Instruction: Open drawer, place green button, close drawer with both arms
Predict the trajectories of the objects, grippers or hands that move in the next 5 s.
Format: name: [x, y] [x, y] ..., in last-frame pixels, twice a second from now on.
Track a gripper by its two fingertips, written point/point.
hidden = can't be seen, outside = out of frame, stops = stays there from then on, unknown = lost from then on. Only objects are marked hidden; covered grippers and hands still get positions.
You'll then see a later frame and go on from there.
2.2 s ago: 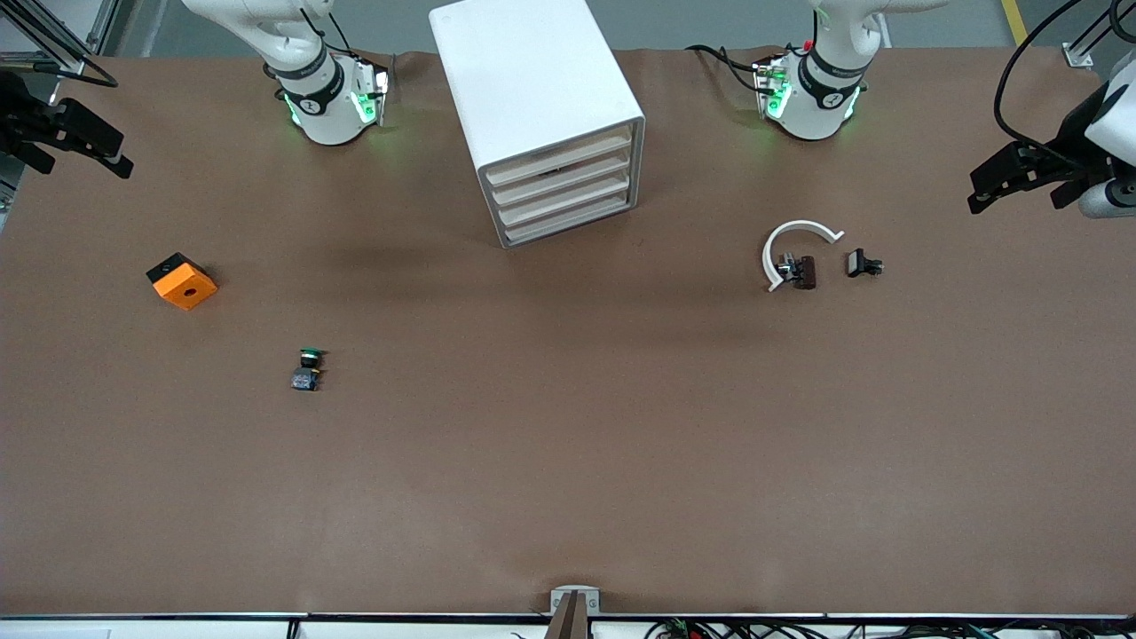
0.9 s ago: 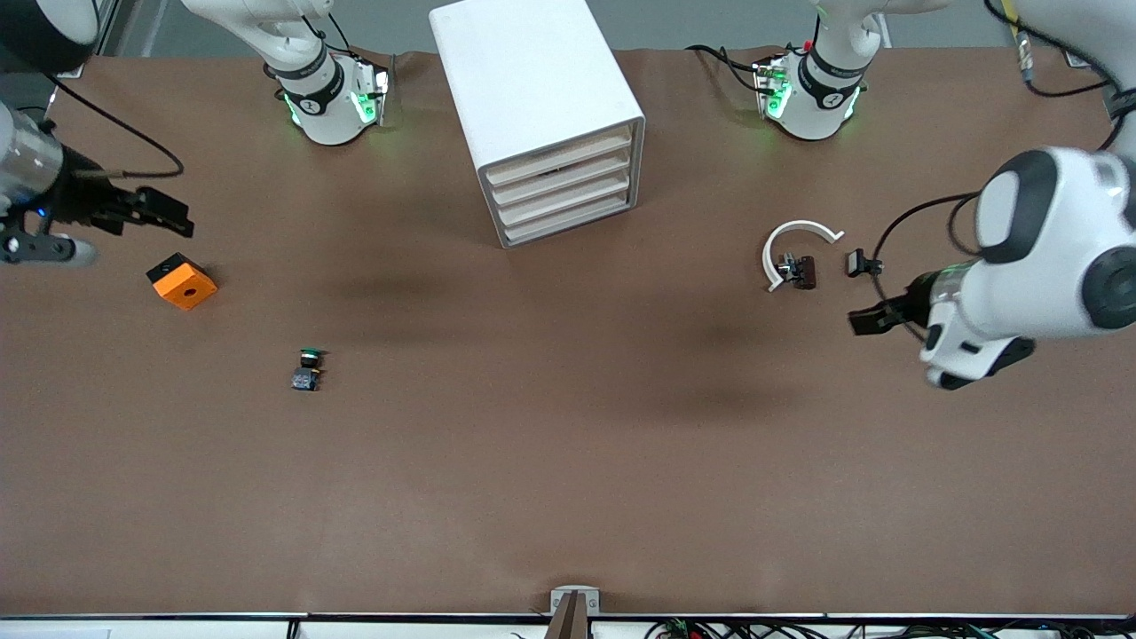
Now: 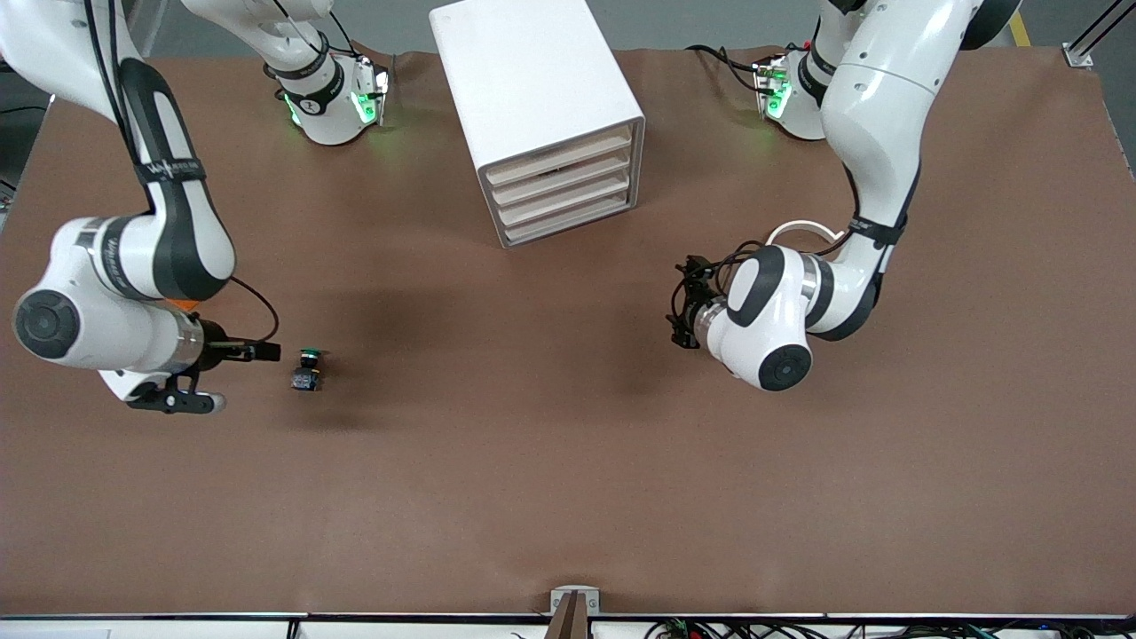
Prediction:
green button: [307, 369] [307, 369] [307, 369] [307, 369] [307, 369] [307, 369] [299, 340] [321, 300] hidden hidden [554, 231]
white drawer: [545, 163] [545, 163] [545, 163] [545, 163] [545, 163] [545, 163] [557, 187] [569, 211] [573, 220] stops
robot's left gripper: [669, 313]/[677, 267] [613, 259]/[619, 219] [593, 239]/[594, 208] [579, 214]/[579, 196] [574, 206]/[573, 193] [574, 202]/[573, 197] [587, 230]/[586, 225] [602, 264]/[601, 259] [615, 309]/[612, 281] [682, 359]/[684, 304] [768, 364]/[791, 308]
robot's right gripper: [226, 352]/[276, 356] [266, 373]/[312, 378] [276, 366]/[320, 372] [284, 364]/[322, 371] [297, 368]/[316, 371] [297, 368]/[316, 372] [293, 347]/[313, 351] [300, 297]/[323, 304] [402, 244]/[423, 258] [499, 203]/[514, 222] [548, 223]/[555, 244]

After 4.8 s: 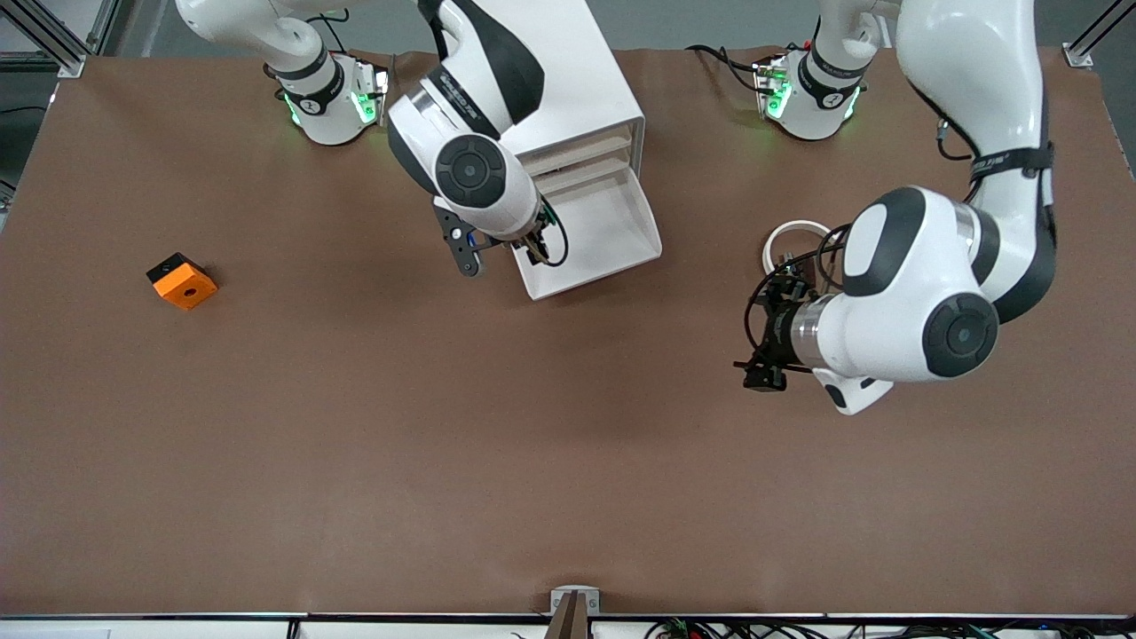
green button: [536, 227] [578, 234] [586, 234] hidden hidden hidden [586, 233] [584, 231] hidden hidden hidden
white drawer: [573, 220] [573, 220] [573, 220] [573, 220] [573, 220] [573, 220] [573, 220] [567, 208] [552, 177] [545, 164] [545, 163]
robot's left gripper: [742, 363]/[756, 305] [789, 363]/[830, 318] [761, 384]/[807, 352] [706, 372]/[751, 349] [678, 333]/[722, 315] [659, 309]/[703, 294] [642, 293]/[685, 281] [626, 263]/[669, 252] [606, 232]/[649, 223] [591, 209]/[634, 202] [589, 206]/[631, 199]
robot's right gripper: [530, 218]/[539, 240] [567, 223]/[574, 243] [574, 223]/[581, 243] [573, 226]/[579, 245] [577, 222]/[583, 242] [573, 210]/[588, 251] [573, 201]/[590, 248] [516, 184]/[543, 234] [408, 168]/[449, 215] [262, 192]/[317, 220] [169, 208]/[231, 222]

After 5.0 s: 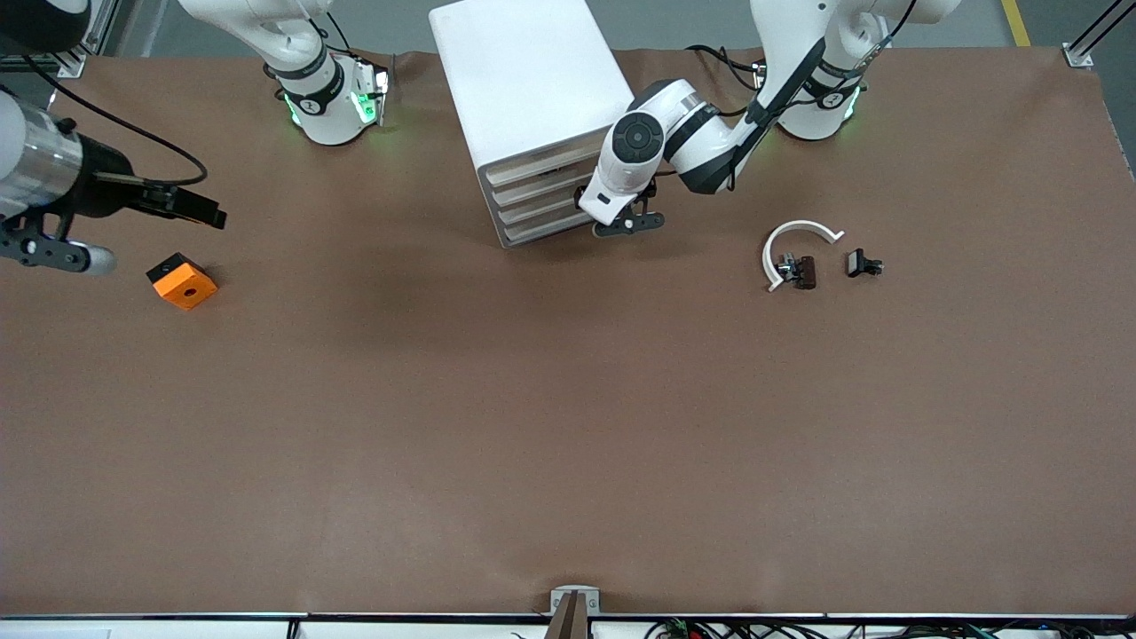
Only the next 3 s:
robot's left gripper: [589, 206]/[631, 199] [601, 249]/[645, 237] [708, 334]/[754, 314] [880, 387]/[927, 363] [982, 372]/[1045, 350] [997, 288]/[1073, 271] [987, 239]/[1062, 227]
robot's right gripper: [161, 208]/[224, 221] [114, 201]/[180, 205] [71, 183]/[142, 190] [63, 183]/[134, 189] stops

